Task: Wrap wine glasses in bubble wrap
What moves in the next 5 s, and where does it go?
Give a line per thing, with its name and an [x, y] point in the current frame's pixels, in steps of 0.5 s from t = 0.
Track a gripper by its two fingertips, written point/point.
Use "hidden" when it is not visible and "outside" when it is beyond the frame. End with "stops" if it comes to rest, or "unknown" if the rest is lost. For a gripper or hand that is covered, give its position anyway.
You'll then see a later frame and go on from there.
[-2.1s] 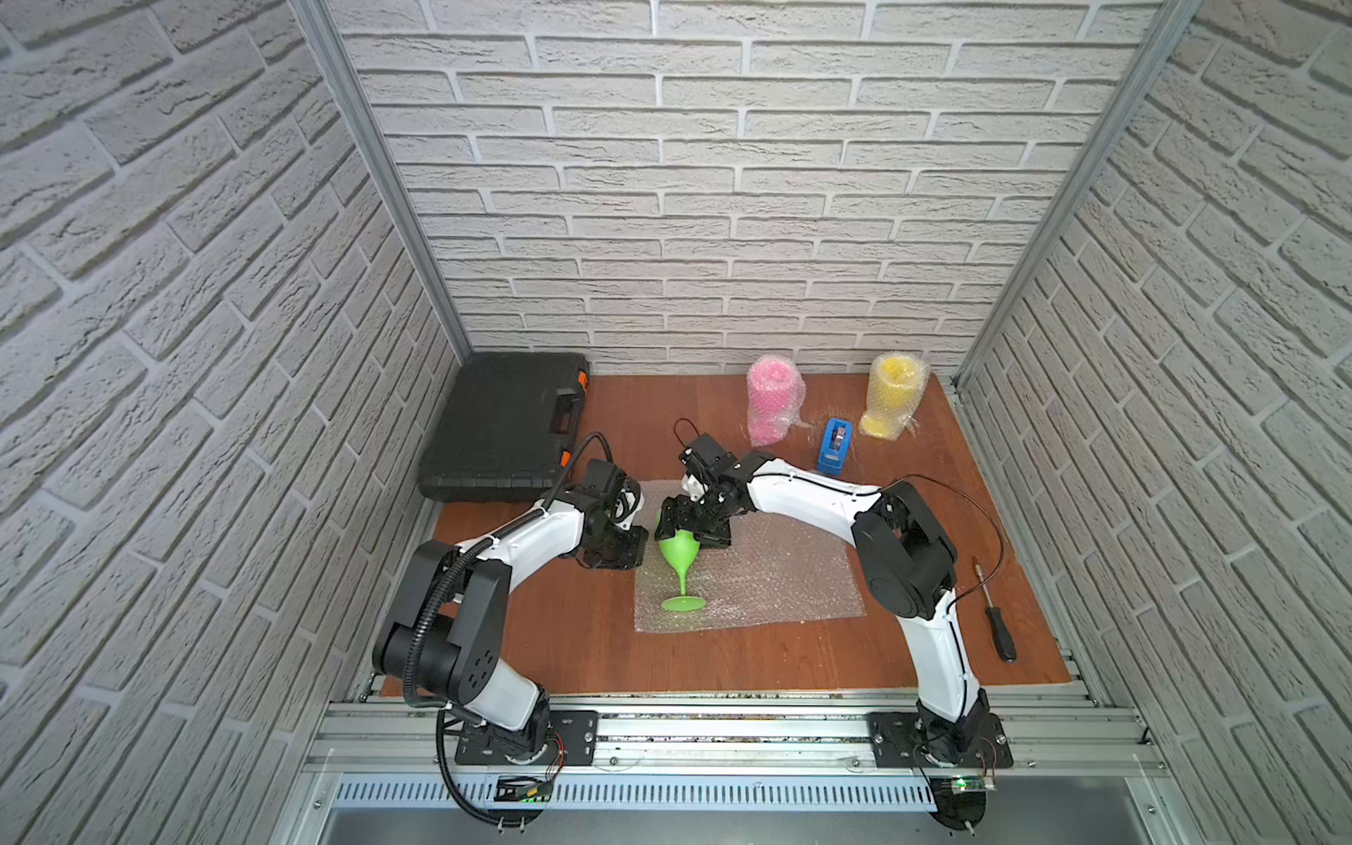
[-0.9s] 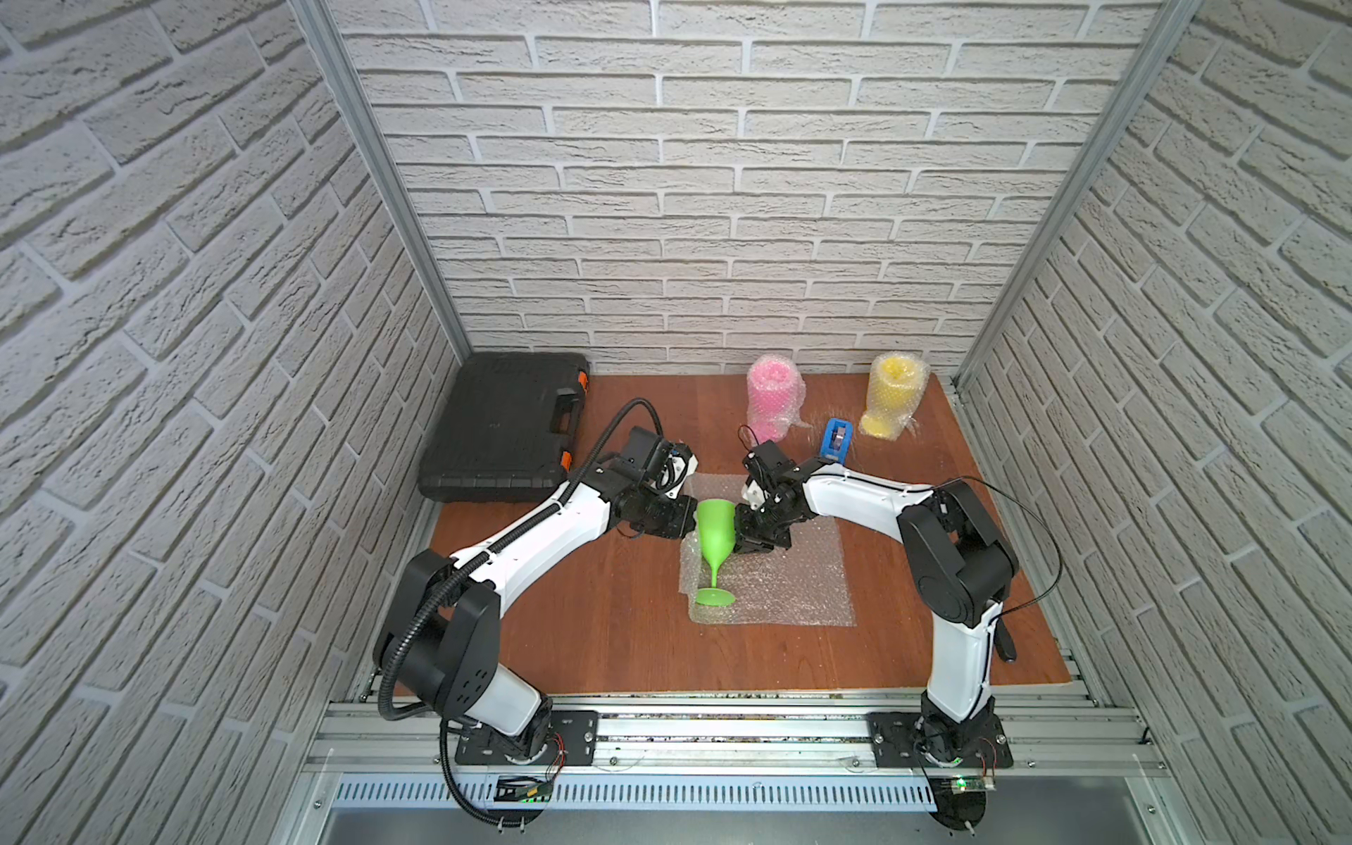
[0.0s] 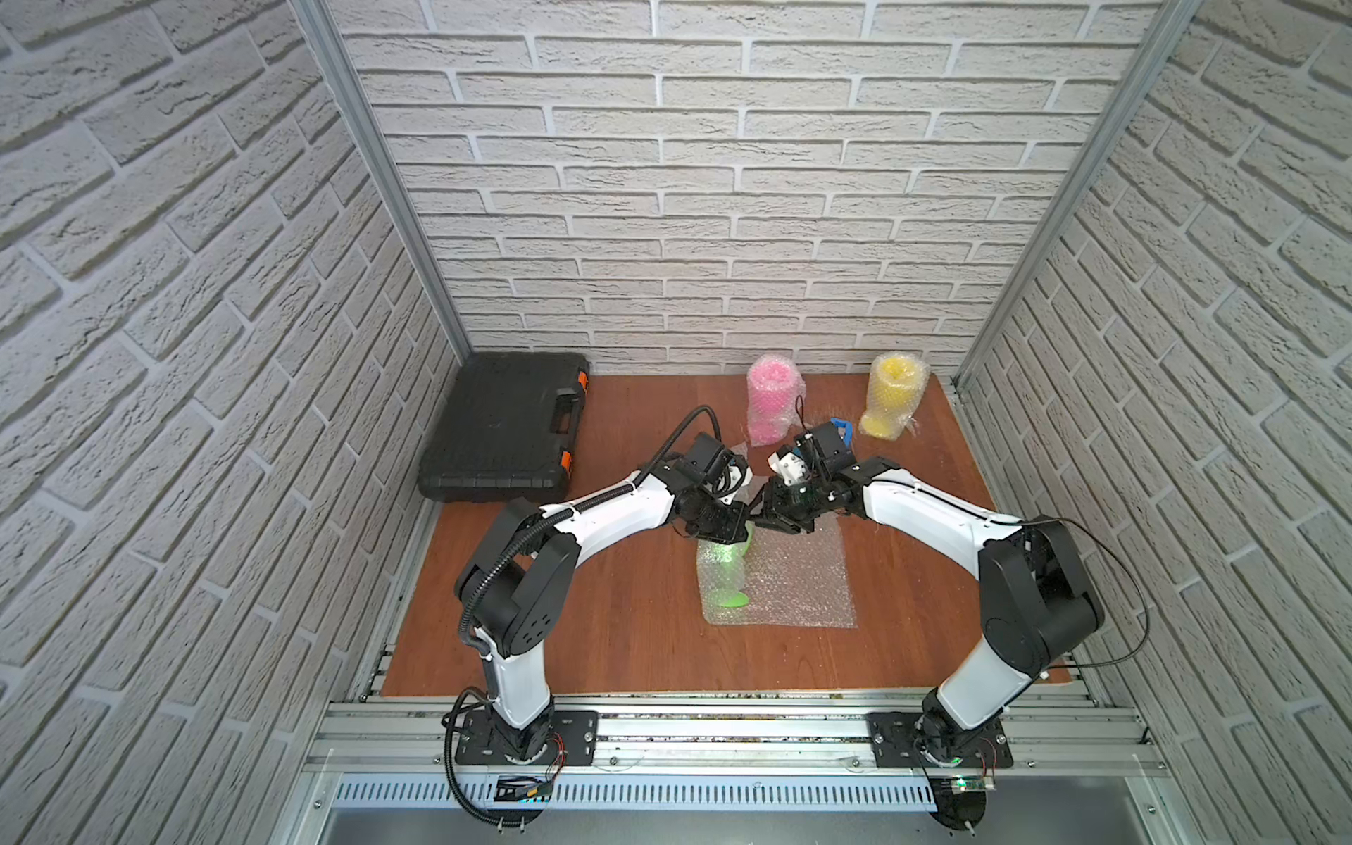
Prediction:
green plastic wine glass: [725, 551] [723, 551] [735, 553] [739, 556] [739, 556] [716, 556] [695, 556] stops
clear bubble wrap sheet: [773, 549] [765, 549] [769, 549] [769, 549] [767, 547] [747, 548] [723, 549] stops
robot's left gripper: [746, 538]/[747, 538] [729, 530]/[748, 534] [710, 504]/[755, 517] [720, 517]/[764, 529] [728, 522]/[763, 529] [711, 525]/[742, 525] [679, 533]/[715, 532] [676, 533]/[707, 527] [668, 535]/[694, 524] [672, 535]/[701, 528] [674, 535]/[704, 529]
robot's right gripper: [744, 516]/[755, 522] [750, 528]/[750, 528] [767, 543]/[767, 543] [774, 548]/[774, 548] [781, 548]/[789, 551] [760, 528]/[769, 532] [715, 548]/[721, 551] [722, 555]/[729, 558] [699, 586]/[702, 587] [720, 567]/[724, 568] [706, 528]/[708, 529]

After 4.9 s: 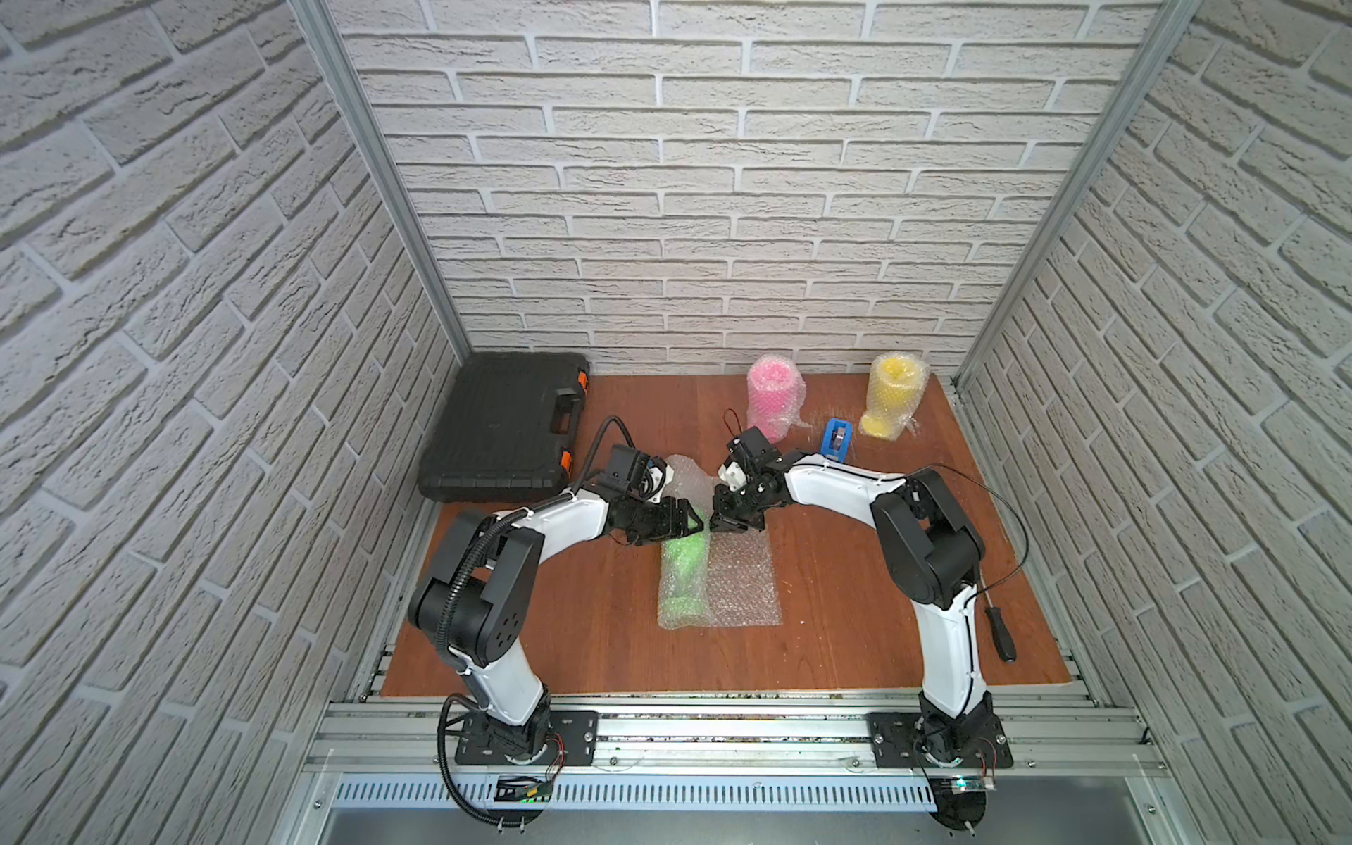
green plastic wine glass: [684, 560] [696, 560] [702, 560] [701, 560] [699, 560] [697, 564] [693, 562] [702, 567] [713, 576] [718, 583] [718, 594]
clear bubble wrap sheet: [716, 549] [722, 549] [726, 549] [725, 549] [713, 549] [710, 547] [701, 547] [703, 556] [699, 568] [697, 581] [696, 592]
robot's left gripper: [673, 535]/[702, 529] [681, 530]/[716, 530] [683, 527]/[720, 529] [681, 527]/[717, 527] [681, 530]/[715, 528] [677, 529]/[709, 523] [645, 531]/[692, 516] [630, 530]/[676, 515] [589, 522]/[634, 507] [653, 500]/[687, 528] [689, 560]/[693, 607]
robot's right gripper: [708, 528]/[710, 529] [726, 523]/[737, 526] [760, 570]/[784, 578] [754, 557]/[754, 557] [718, 557]/[725, 559] [697, 580]/[717, 582] [715, 576]/[716, 576] [736, 584]/[736, 583] [754, 578]/[755, 577] stops

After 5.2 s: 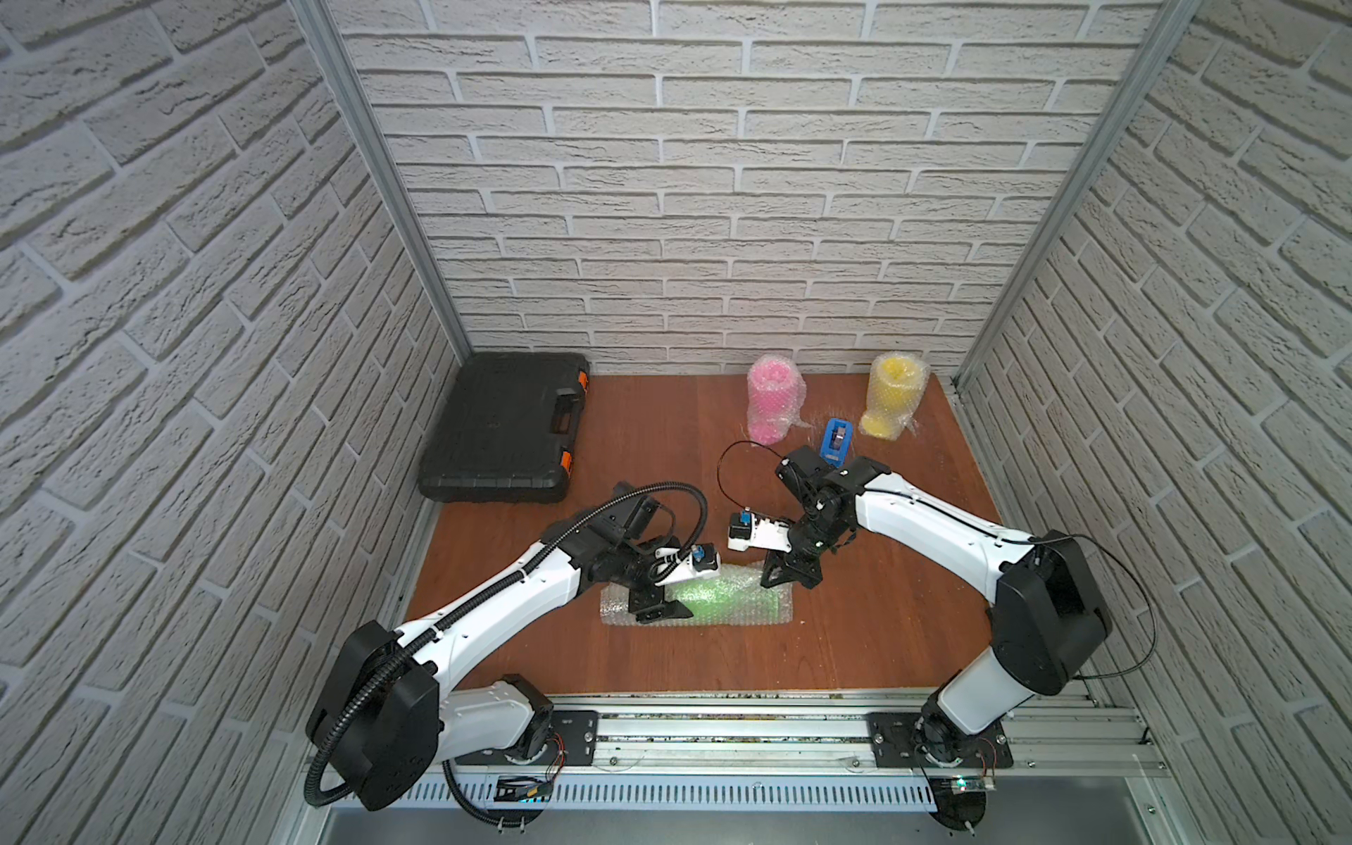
robot's right gripper: [765, 585]/[765, 584] [763, 594]/[763, 594] [764, 596]/[764, 595] [774, 543]/[778, 532] [821, 477]/[828, 477] [833, 446]/[845, 449] [834, 450]/[837, 451] [841, 442]/[841, 442] [837, 484]/[838, 484] [818, 518]/[818, 518] [805, 507]/[829, 511]

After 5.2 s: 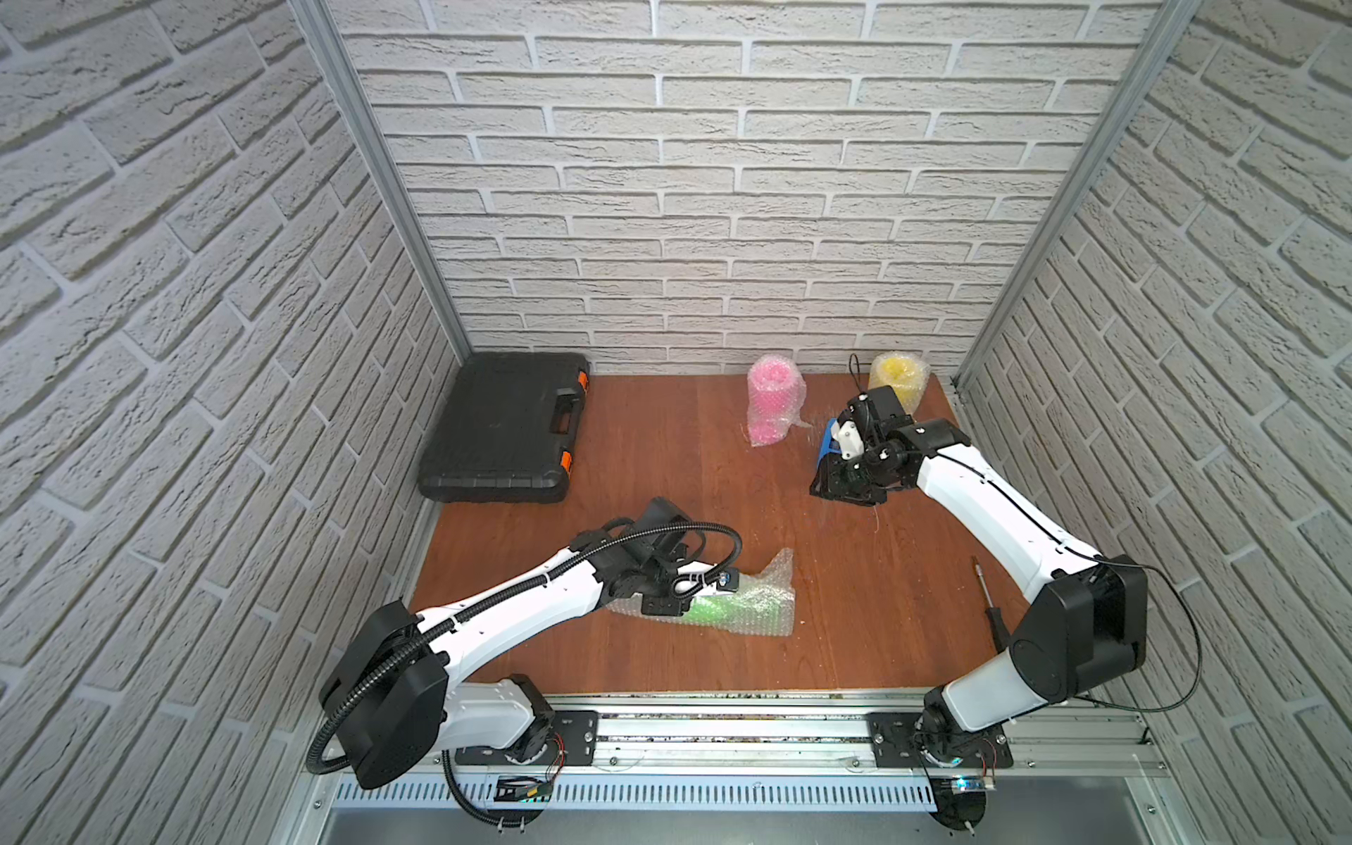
robot's right gripper: [814, 490]/[835, 494] [827, 473]/[844, 481] [820, 465]/[830, 471] [826, 467]/[830, 468] [822, 469]/[829, 473] [827, 472]/[827, 472] [833, 475]/[833, 475] [843, 493]/[843, 493] [836, 474]/[836, 474] [826, 501]/[826, 501] [774, 603]/[774, 603]

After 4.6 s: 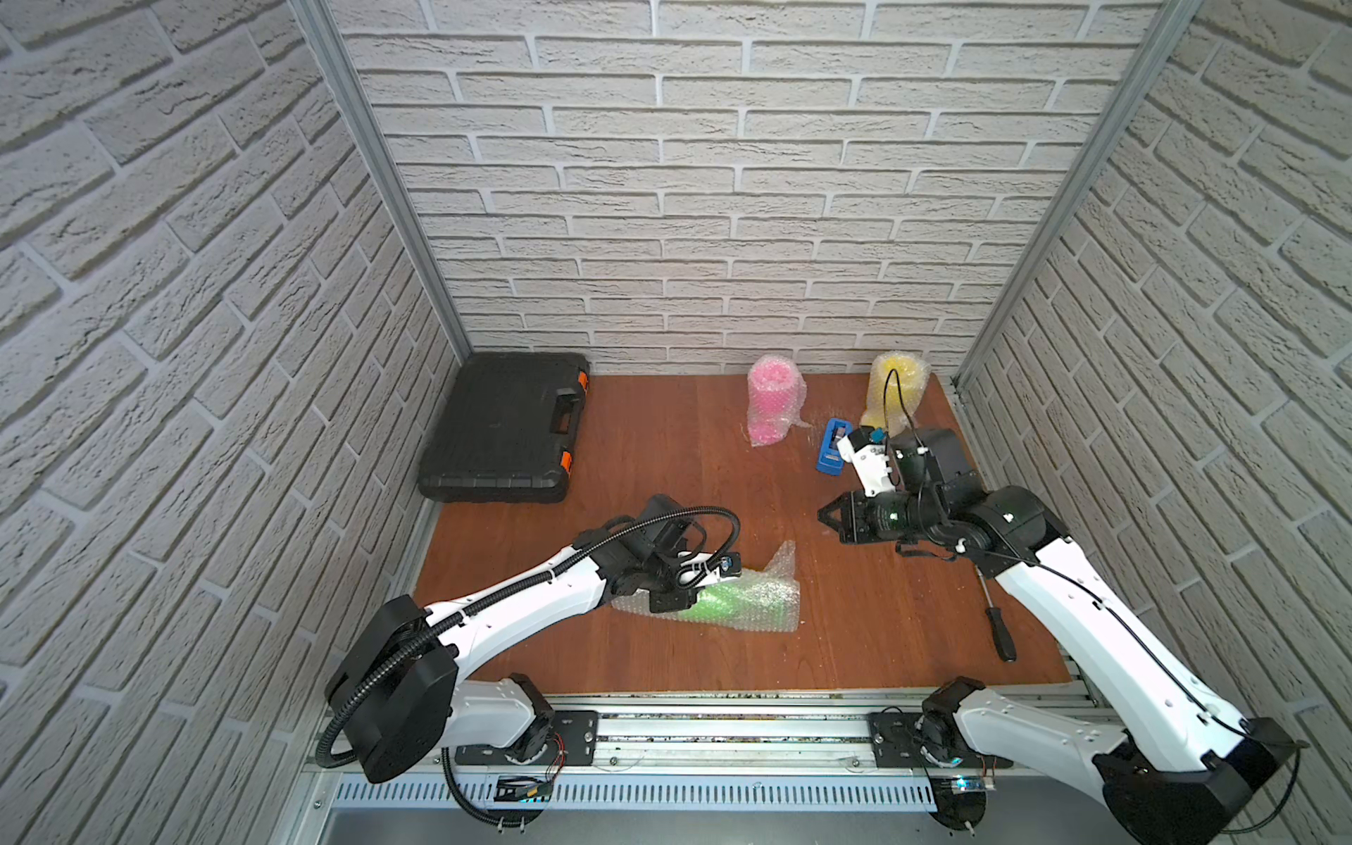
robot's right gripper: [819, 516]/[819, 516] [762, 611]/[762, 611] [738, 590]/[738, 590] [739, 575]/[744, 574] [746, 564]/[776, 559] [763, 543]/[802, 539] [737, 556]/[766, 556] [773, 563]/[802, 572] [758, 571]/[790, 582] [746, 551]/[779, 562] [745, 527]/[776, 530]

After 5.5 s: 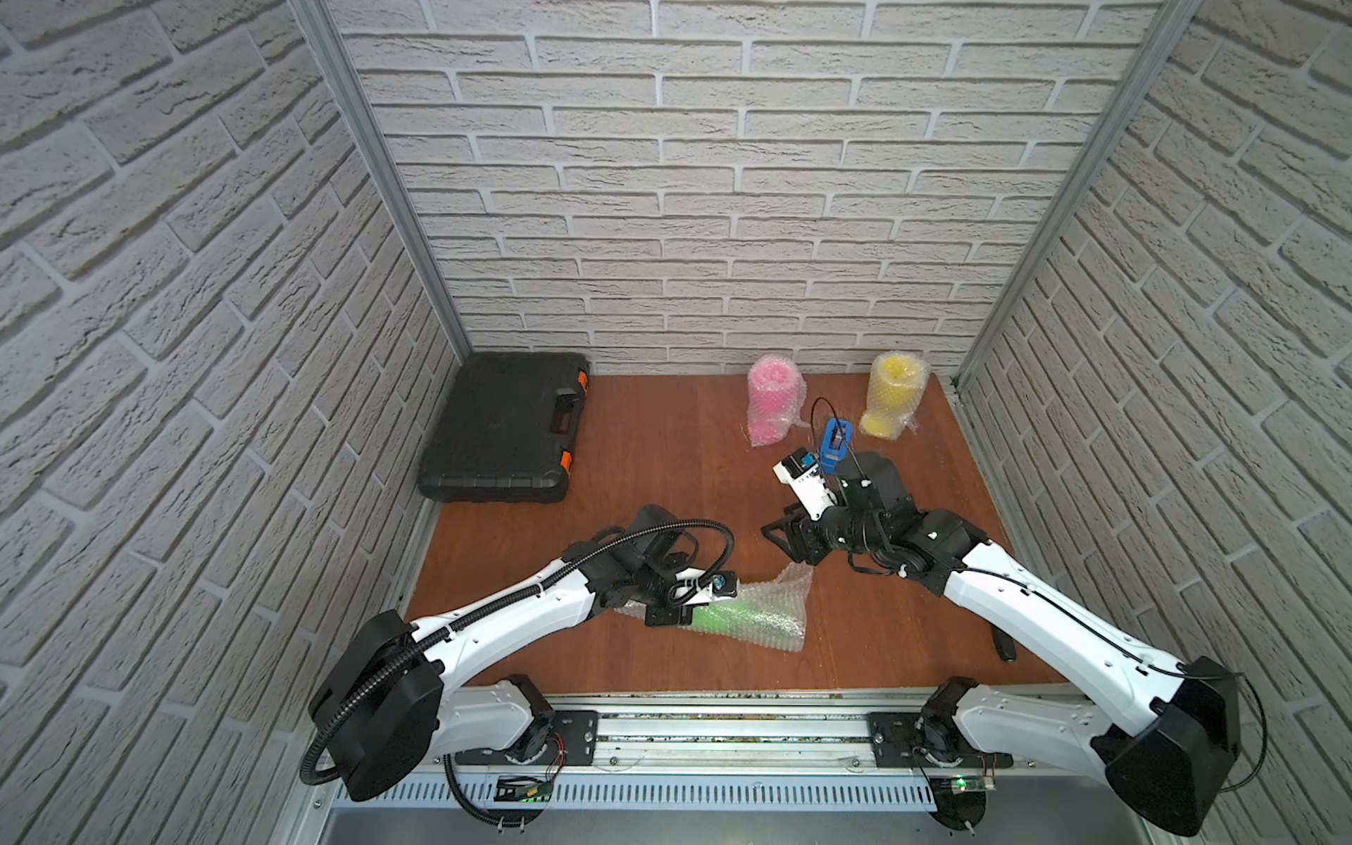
robot's right gripper: [764, 530]/[784, 513] [738, 558]/[739, 532] [741, 604]/[736, 580] [737, 646]/[731, 622] [731, 679]/[728, 655] [728, 691]/[732, 666] [749, 705]/[759, 681] [757, 614]/[764, 601] [743, 605]/[748, 582] [744, 608]/[744, 607] [726, 626]/[730, 594]

